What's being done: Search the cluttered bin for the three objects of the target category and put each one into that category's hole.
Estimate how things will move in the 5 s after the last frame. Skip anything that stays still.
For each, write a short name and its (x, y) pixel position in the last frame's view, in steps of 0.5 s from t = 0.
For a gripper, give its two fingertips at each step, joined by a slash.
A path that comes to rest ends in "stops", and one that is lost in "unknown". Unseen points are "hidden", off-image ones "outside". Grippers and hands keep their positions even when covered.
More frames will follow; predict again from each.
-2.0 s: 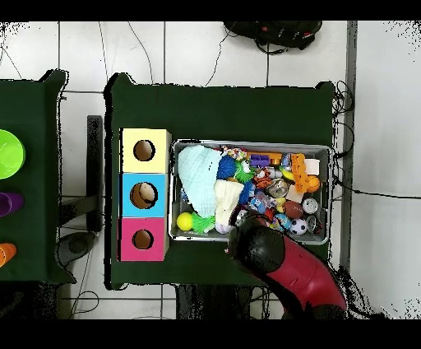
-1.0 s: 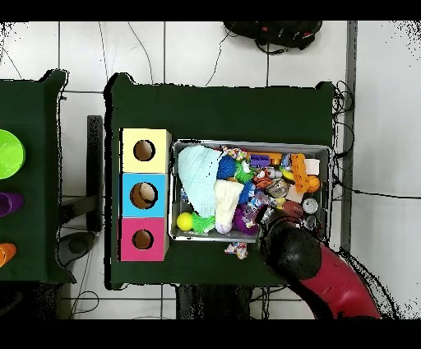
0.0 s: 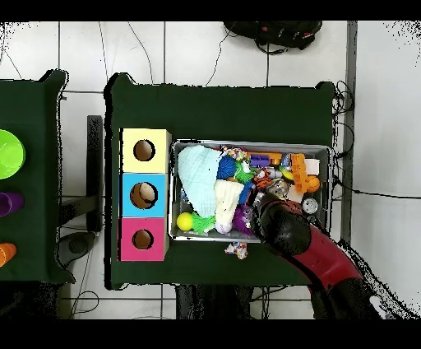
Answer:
crumpled clear plastic bottle: hidden hidden hidden (262, 201) (262, 201) (261, 202) (260, 202) (259, 203) (257, 208) (247, 206) (221, 203)
gripper: (257, 190)/(269, 195) (256, 188)/(268, 193) (254, 190)/(266, 194) (258, 196)/(270, 200) (257, 202)/(269, 205) (254, 199)/(266, 201) (259, 201)/(260, 201) (258, 201)/(258, 201) (257, 210)/(258, 210) (258, 205)/(258, 205) (225, 198)/(226, 198)

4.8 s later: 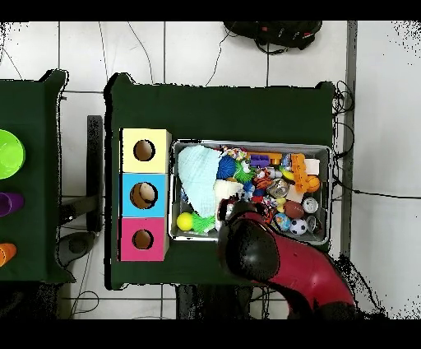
crumpled clear plastic bottle: (235, 201) (201, 207) (176, 213) (162, 220) (154, 226) (153, 230) (139, 228) (145, 205) (149, 188) (148, 182) (147, 182)
gripper: (244, 198)/(244, 198) (199, 206)/(200, 206) (181, 214)/(182, 214) (166, 217)/(167, 217) (159, 222)/(160, 222) (159, 227)/(160, 227) (143, 225)/(144, 225) (144, 206)/(145, 207) (157, 180)/(158, 180) (155, 173)/(155, 173) (153, 174)/(153, 174)

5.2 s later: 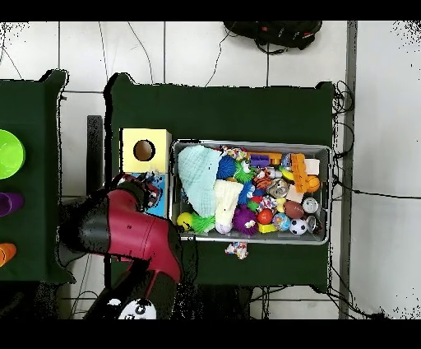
crumpled clear plastic bottle: (148, 182) (145, 190) (143, 194) (139, 197) (136, 199) (137, 197) (141, 196) (141, 196) (139, 195) (136, 196) (135, 196)
gripper: (154, 175)/(154, 175) (155, 183)/(156, 183) (154, 190)/(155, 190) (144, 193)/(145, 194) (137, 196)/(138, 197) (143, 196)/(144, 196) (144, 190)/(157, 196) (142, 190)/(155, 196) (141, 189)/(155, 195) (125, 215)/(140, 221) (123, 207)/(140, 214)

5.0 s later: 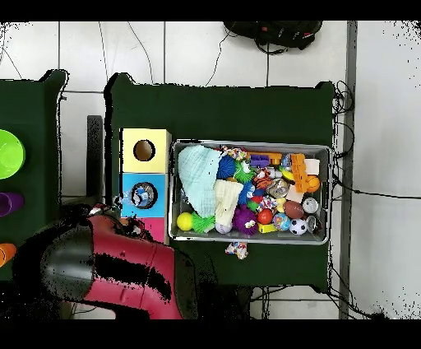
gripper: (123, 203)/(140, 210) (127, 186)/(145, 194) (136, 150)/(154, 158) (141, 156)/(158, 163) (149, 159)/(164, 166) (152, 150)/(167, 156) (156, 145)/(170, 151) (161, 154)/(175, 159) (162, 169)/(176, 173) (165, 185)/(179, 189) (169, 197)/(182, 200)

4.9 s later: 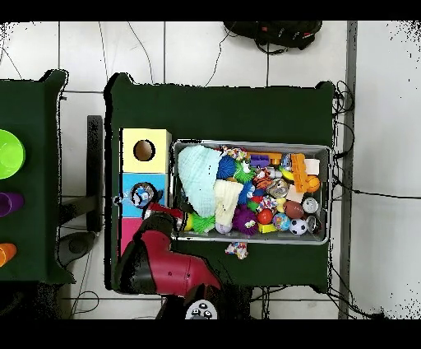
crumpled clear plastic bottle: (135, 196) (135, 196) (135, 196) (135, 196) (135, 196) (137, 196) (146, 194) stops
gripper: (168, 193)/(181, 197) (167, 202)/(181, 206) (165, 208)/(179, 211) (166, 210)/(179, 213) (166, 209)/(179, 213) (163, 206)/(176, 210) (155, 198)/(168, 203) (153, 191)/(166, 196) (172, 181)/(185, 186) (207, 162)/(219, 168) (209, 154)/(221, 161)

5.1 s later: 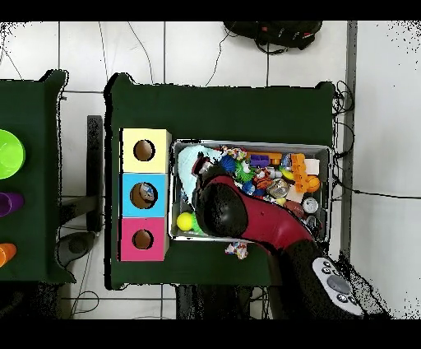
gripper: (208, 156)/(220, 162) (216, 168)/(229, 174) (252, 174)/(263, 179) (234, 155)/(245, 160) (229, 137)/(240, 142) (246, 134)/(257, 138) (259, 135)/(271, 138) (261, 140)/(274, 140) (259, 149)/(272, 148) (264, 163)/(277, 161) (270, 169)/(283, 167)

